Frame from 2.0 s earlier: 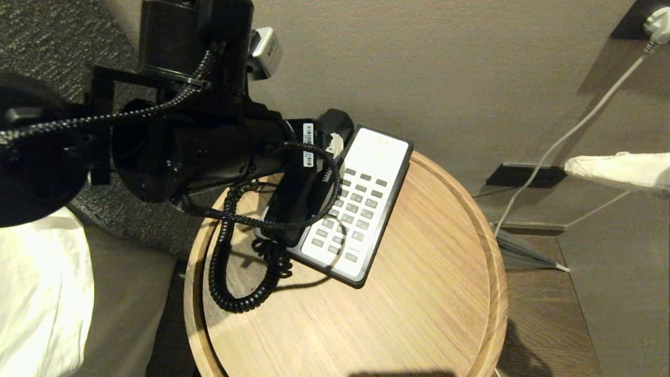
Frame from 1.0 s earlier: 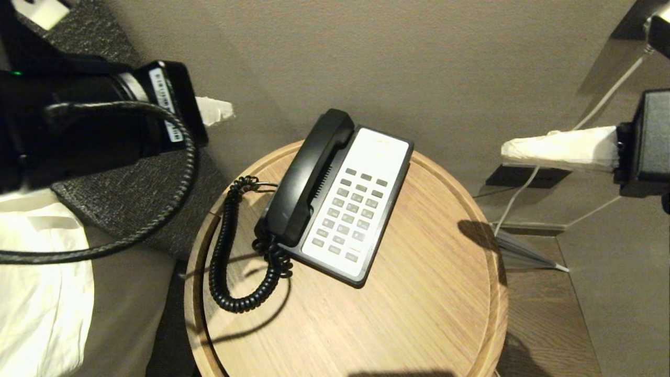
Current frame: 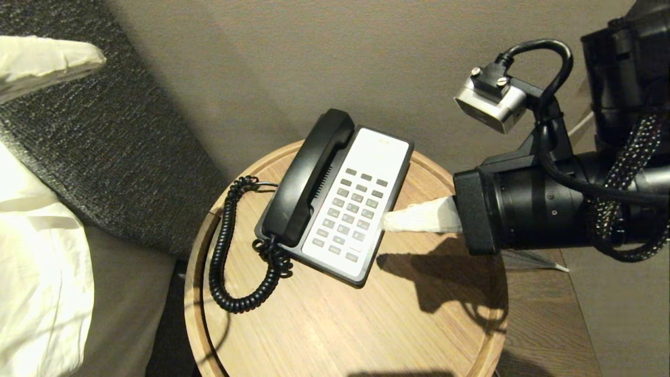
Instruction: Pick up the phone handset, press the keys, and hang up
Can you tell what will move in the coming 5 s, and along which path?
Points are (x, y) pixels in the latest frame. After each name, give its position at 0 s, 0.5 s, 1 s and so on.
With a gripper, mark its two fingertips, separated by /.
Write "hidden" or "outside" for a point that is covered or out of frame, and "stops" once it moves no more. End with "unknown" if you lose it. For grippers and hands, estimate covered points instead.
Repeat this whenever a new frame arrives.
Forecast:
robot's left gripper: (89, 54)/(91, 52) (83, 51)/(85, 49) (80, 52)/(82, 49) (75, 47)/(77, 45) (74, 49)/(76, 47) (70, 51)/(72, 48) (61, 48)/(63, 45) (62, 64)/(63, 61) (64, 73)/(65, 71) (63, 78)/(65, 76) (60, 77)/(62, 75)
robot's right gripper: (384, 223)/(385, 223) (368, 241)/(370, 241) (353, 243)/(354, 243) (350, 249)/(351, 249) (349, 251)/(350, 250) (348, 248)/(350, 248) (348, 248)/(349, 248) (353, 245)/(354, 244) (357, 249)/(358, 249) (357, 254)/(358, 253) (356, 257)/(357, 257)

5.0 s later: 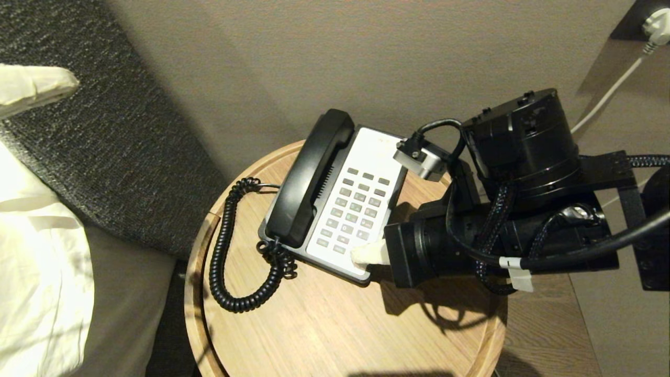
robot's left gripper: (60, 77)/(62, 75) (65, 103)/(67, 101) (65, 106)/(67, 104) (9, 146)/(12, 145) outside outside outside stops
robot's right gripper: (356, 257)/(357, 257) (359, 255)/(361, 254) (361, 249)/(362, 249) (373, 238)/(375, 238) (414, 208)/(415, 208) (510, 184)/(511, 185) (668, 179)/(668, 180) outside outside outside outside

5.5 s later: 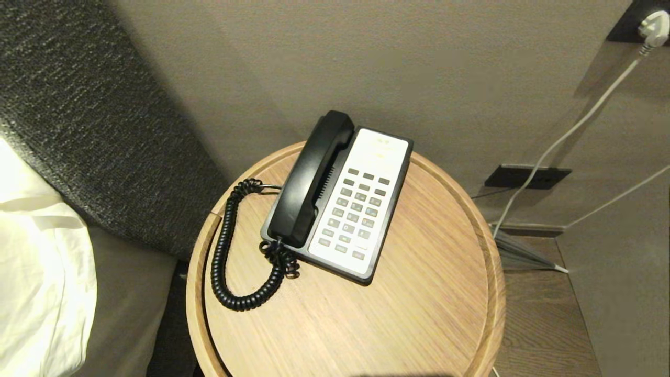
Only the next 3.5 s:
black and white corded telephone: (340, 200) (339, 205) (338, 211) (339, 218) (339, 226) stops

